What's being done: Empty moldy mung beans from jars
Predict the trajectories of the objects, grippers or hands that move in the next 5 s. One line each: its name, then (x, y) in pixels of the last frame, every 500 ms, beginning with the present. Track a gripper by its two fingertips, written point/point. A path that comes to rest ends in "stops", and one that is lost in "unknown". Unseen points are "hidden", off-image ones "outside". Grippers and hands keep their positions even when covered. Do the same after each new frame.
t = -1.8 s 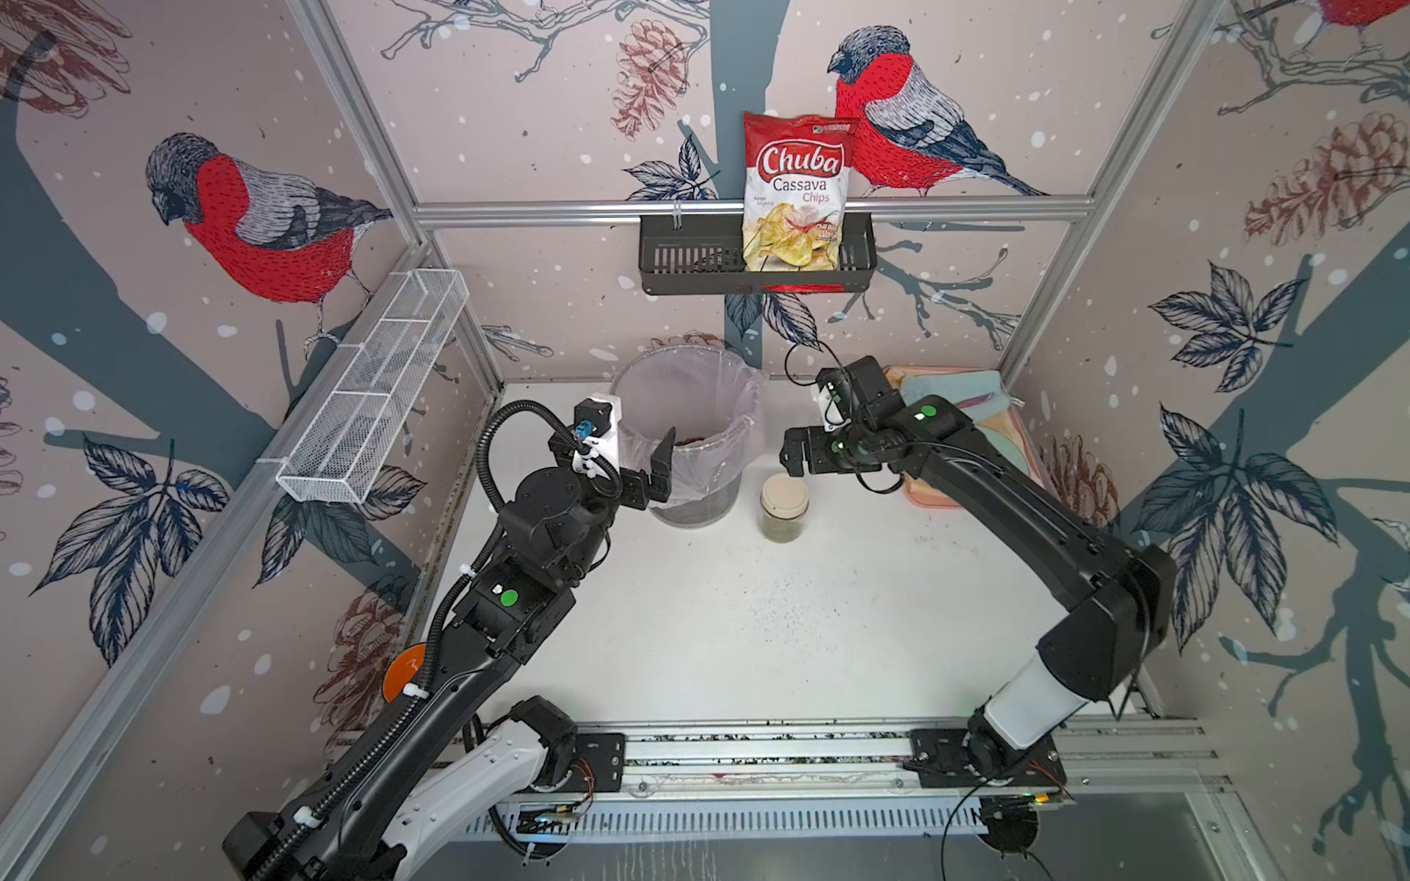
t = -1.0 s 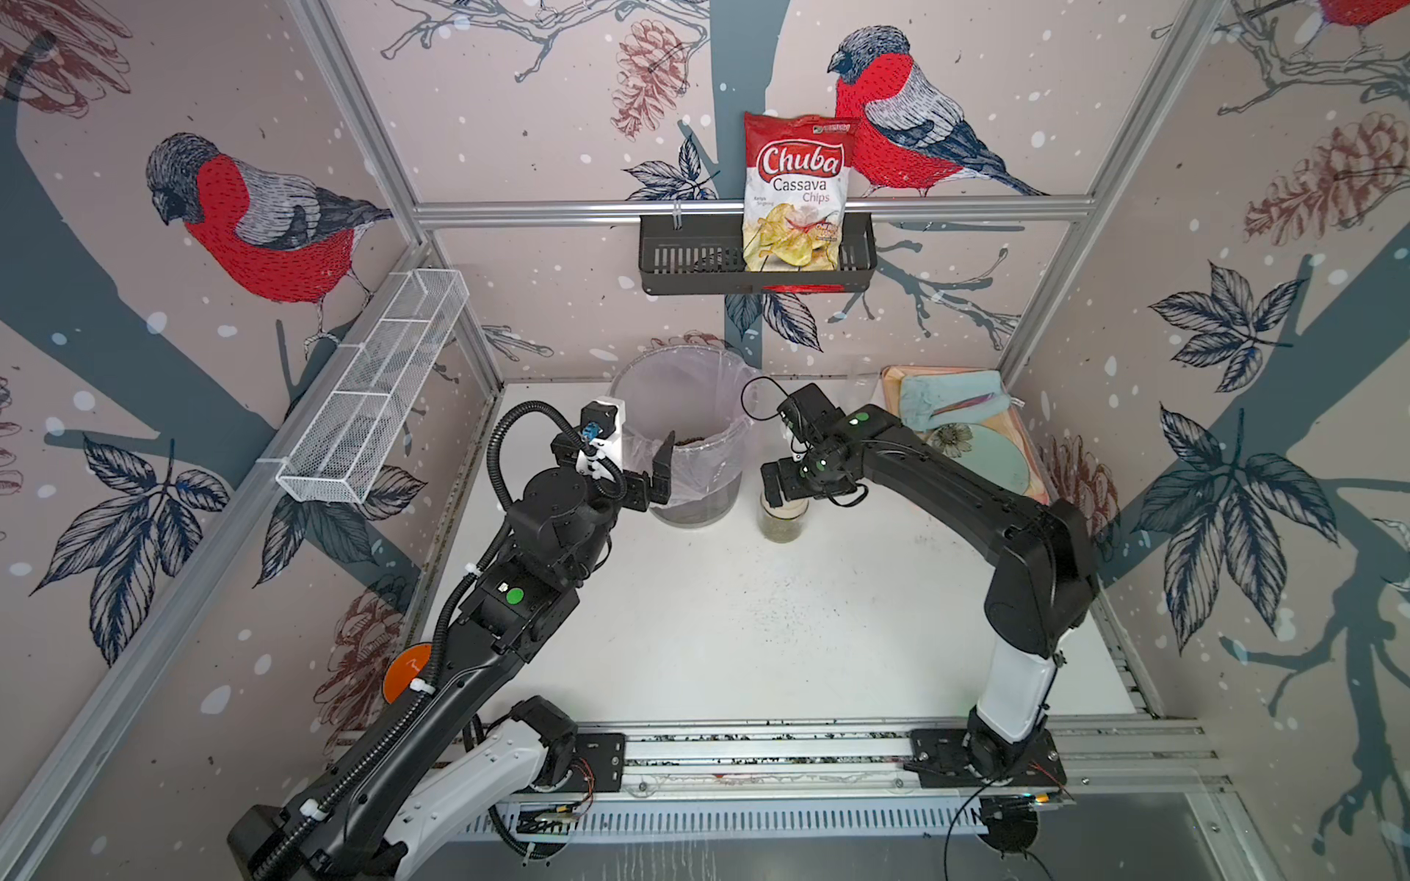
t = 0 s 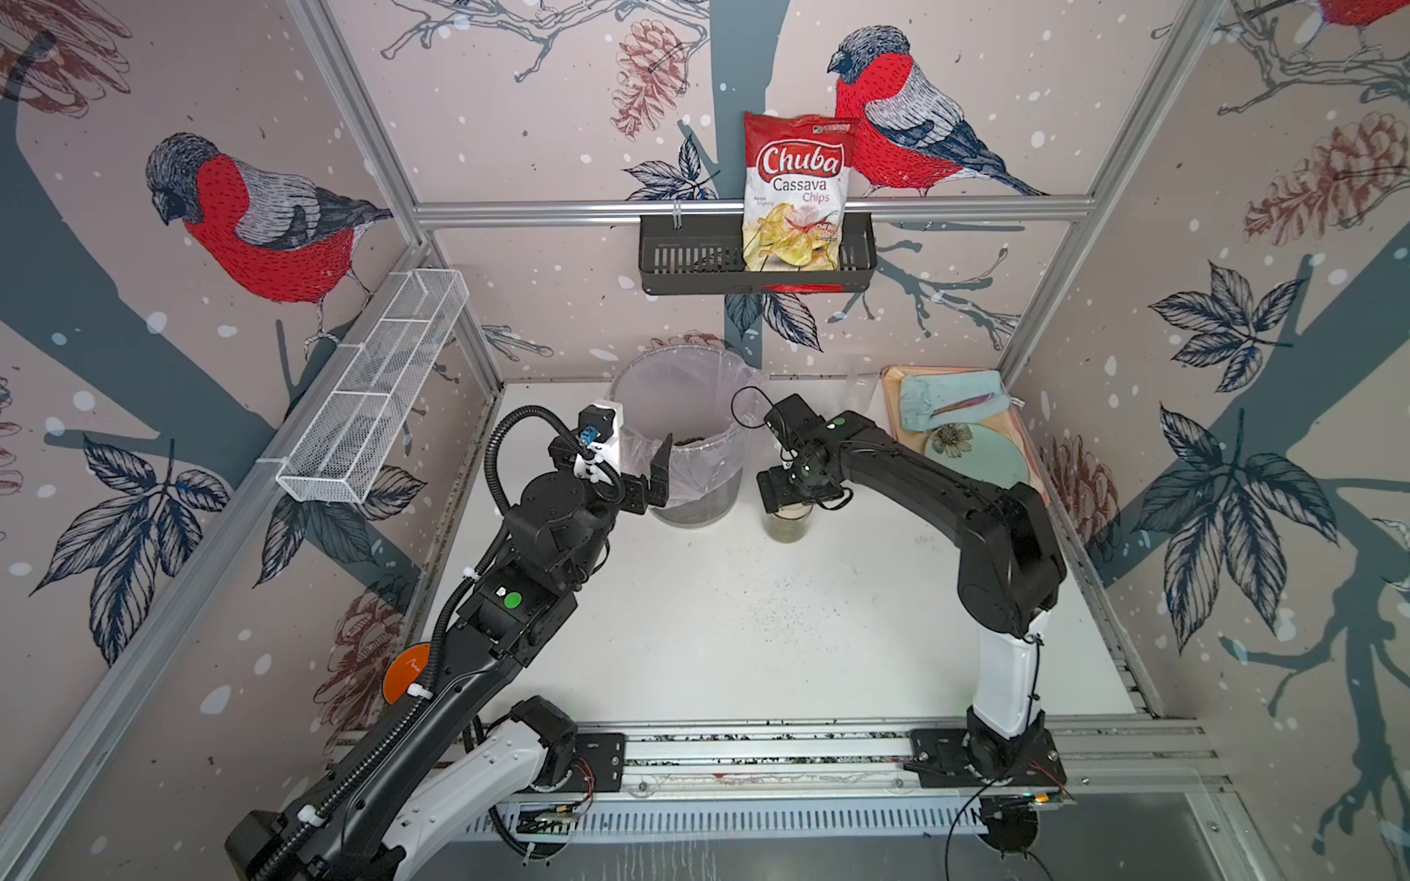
glass jar of mung beans: (786, 513) (809, 530) (814, 535) stops
beige jar lid: (789, 498) (813, 516) (819, 522) stops
robot's left gripper: (598, 421)/(667, 437) (599, 422)/(668, 437) (598, 416)/(667, 430) (601, 414)/(670, 428) (599, 414)/(668, 428) (595, 414)/(665, 428) (594, 416)/(664, 430) (595, 417)/(664, 431) (595, 418)/(665, 432) (607, 423)/(674, 442) (628, 423)/(692, 449)
robot's right gripper: (767, 504)/(811, 495) (788, 519)/(831, 510) (798, 529)/(847, 520) (801, 529)/(844, 521) (797, 532)/(841, 520) (792, 535)/(845, 521) (793, 537)/(845, 524) (794, 538)/(842, 527) (797, 538)/(841, 528) (798, 533)/(843, 524) (804, 529)/(850, 520)

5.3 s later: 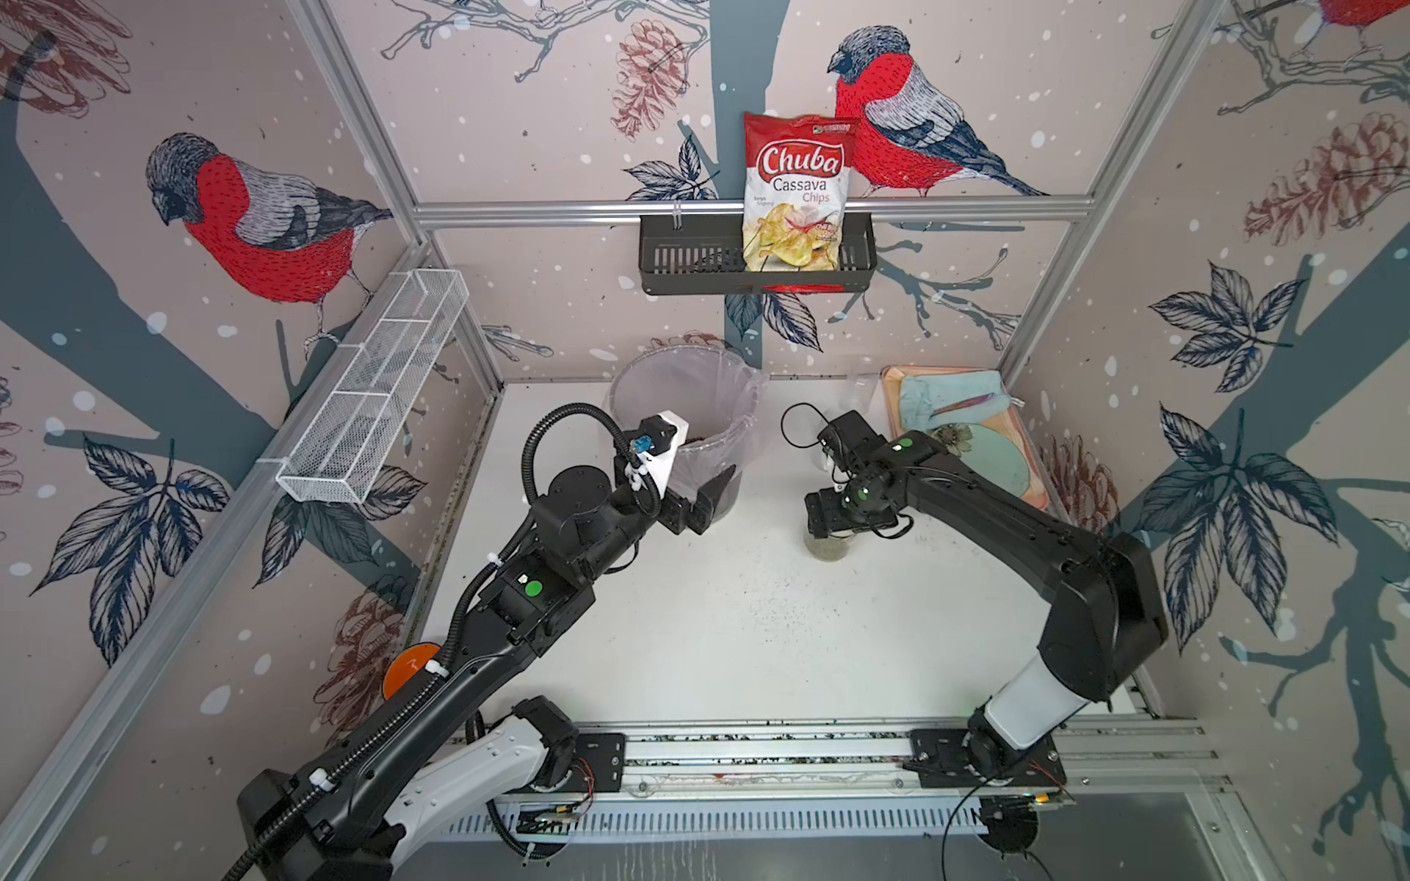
glass jar of mung beans: (828, 529) (832, 524) (830, 512) (832, 508) (826, 505) (810, 506) (793, 507) (786, 504) (778, 509) (771, 514) (767, 516)
beige jar lid: (831, 515) (837, 508) (837, 495) (840, 489) (835, 487) (822, 487) (811, 485) (804, 478) (795, 482) stops
robot's left gripper: (675, 427)/(732, 467) (713, 446)/(763, 497) (753, 479)/(796, 537) (767, 498)/(806, 559) (759, 507)/(800, 564) (758, 503)/(802, 558) (743, 484)/(792, 533) (752, 485)/(798, 535) (752, 487)/(792, 544) (741, 487)/(777, 545) (748, 478)/(787, 536)
robot's right gripper: (812, 528)/(859, 522) (817, 523)/(864, 519) (815, 508)/(861, 506) (819, 502)/(865, 501) (813, 495)/(857, 494) (800, 499)/(840, 497) (790, 500)/(828, 497) (782, 497)/(820, 494) (774, 502)/(808, 498) (768, 506)/(801, 500) (764, 506)/(797, 501)

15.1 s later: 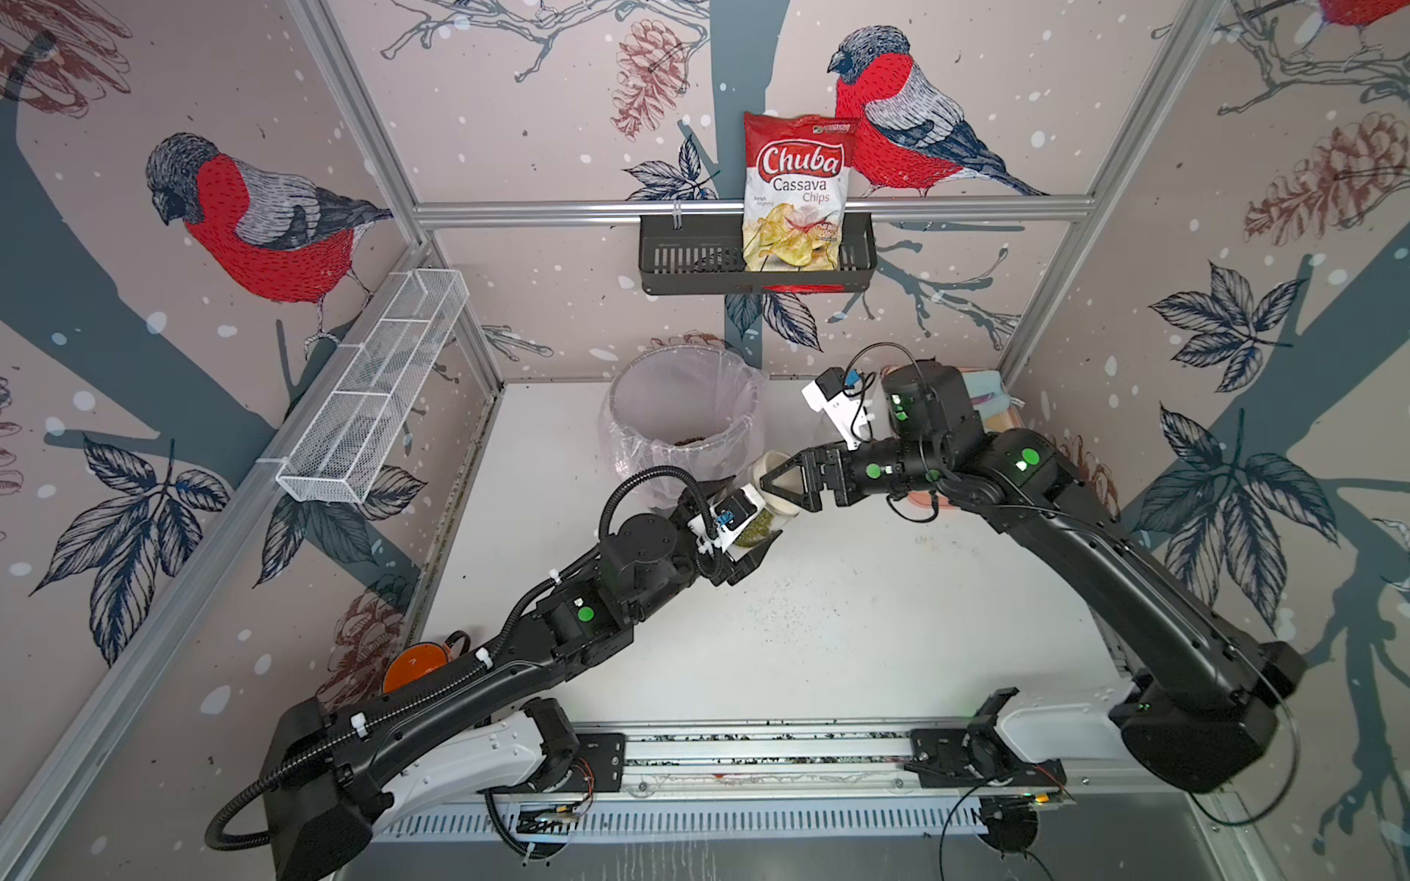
beige jar lid: (778, 482) (780, 482) (780, 482) (784, 482) (786, 480) (802, 465) (859, 435) (902, 414) (906, 412) hidden (886, 469)
robot's right gripper: (763, 482)/(801, 470) (762, 484)/(798, 472) (762, 485)/(793, 474) (765, 484)/(796, 474) (768, 482)/(799, 472) (785, 464)/(816, 456) (844, 426)/(883, 429) (889, 412)/(935, 423) (889, 416)/(934, 428) (882, 449)/(925, 462) (880, 466)/(922, 477)

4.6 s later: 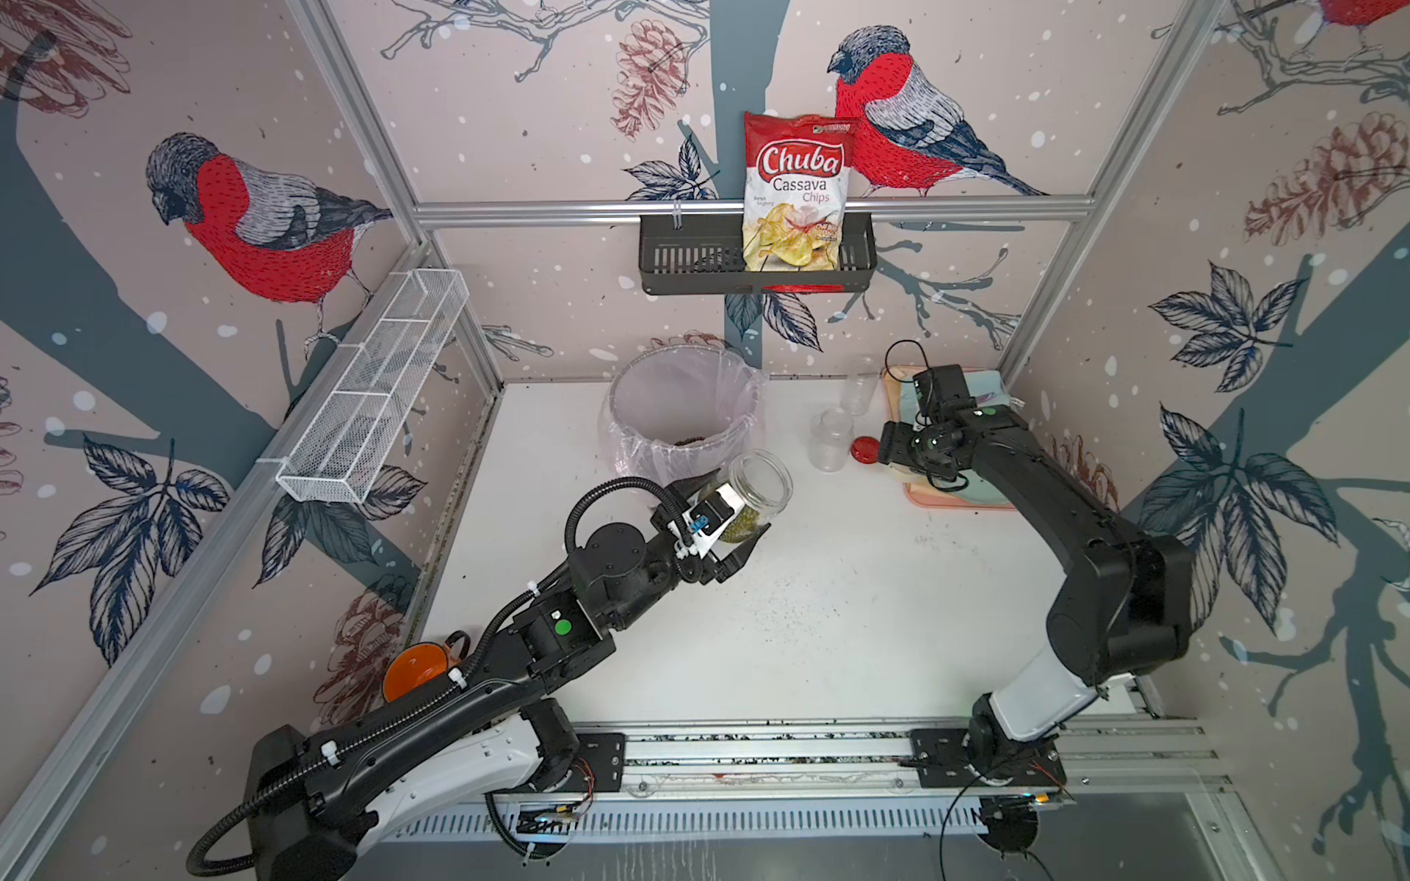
glass jar of mung beans: (745, 498) (743, 496) (740, 496) (740, 496) (740, 496) (740, 496) (740, 496) (740, 491) (740, 469) (713, 440) (663, 403)
beige jar lid: hidden (886, 469) (874, 485) (870, 486) (868, 494) stops
robot's left gripper: (722, 473)/(763, 520) (718, 472)/(760, 520) (716, 472)/(758, 520) (713, 472)/(756, 520) (713, 472)/(755, 520) (713, 472)/(756, 520) (713, 472)/(755, 520) (714, 471)/(756, 518) (712, 446)/(757, 494) (684, 422)/(734, 464) (635, 395)/(688, 429)
robot's right gripper: (881, 453)/(924, 465) (878, 469)/(920, 480) (861, 489)/(902, 497) (851, 485)/(891, 493) (851, 492)/(890, 500) (847, 494)/(891, 502) (843, 489)/(892, 498) (851, 467)/(903, 477) (872, 436)/(926, 451) (890, 425)/(946, 442) (894, 424)/(949, 441)

